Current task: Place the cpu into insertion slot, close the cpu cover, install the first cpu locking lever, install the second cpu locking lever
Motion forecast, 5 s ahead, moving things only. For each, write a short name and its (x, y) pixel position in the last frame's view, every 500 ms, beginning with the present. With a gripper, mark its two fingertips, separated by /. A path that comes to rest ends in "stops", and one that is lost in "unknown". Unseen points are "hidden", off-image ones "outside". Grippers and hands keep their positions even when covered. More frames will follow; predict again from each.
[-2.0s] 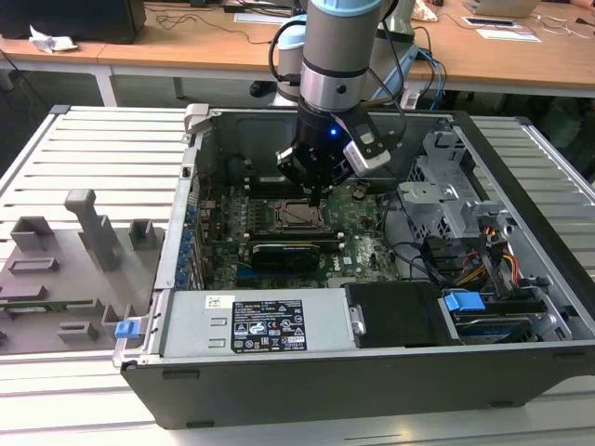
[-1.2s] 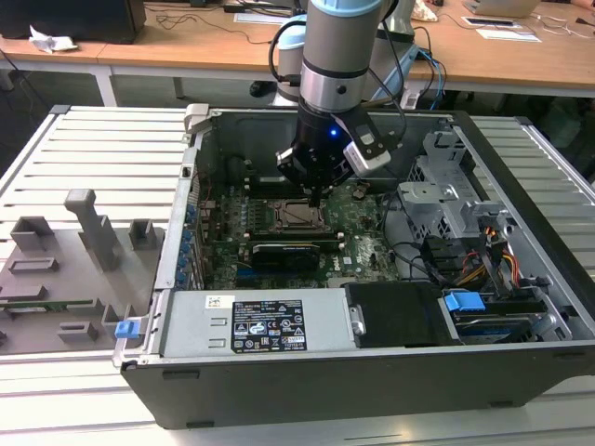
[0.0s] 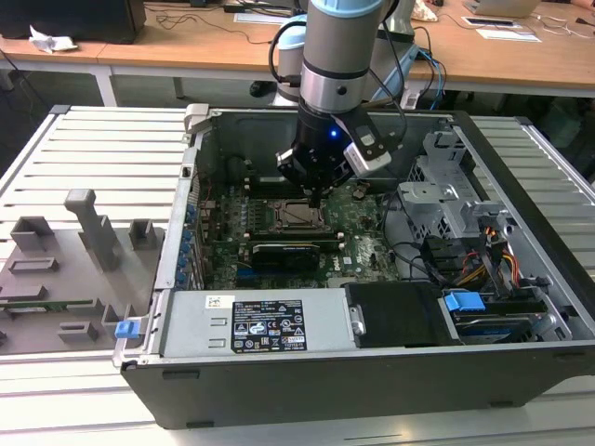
metal cpu locking lever: (313, 220) (313, 220) (313, 220) (312, 221) (311, 221) (307, 222) (302, 223) (299, 225) (297, 227) stops
gripper: (314, 206)/(314, 206) (315, 212)/(314, 212) (314, 216)/(314, 216) (314, 220)/(314, 220) (313, 222)/(313, 222) (301, 222)/(301, 222) (290, 225)/(290, 225) (287, 225)/(287, 225) (281, 228)/(281, 228) (280, 231)/(280, 231) (278, 233)/(277, 233)

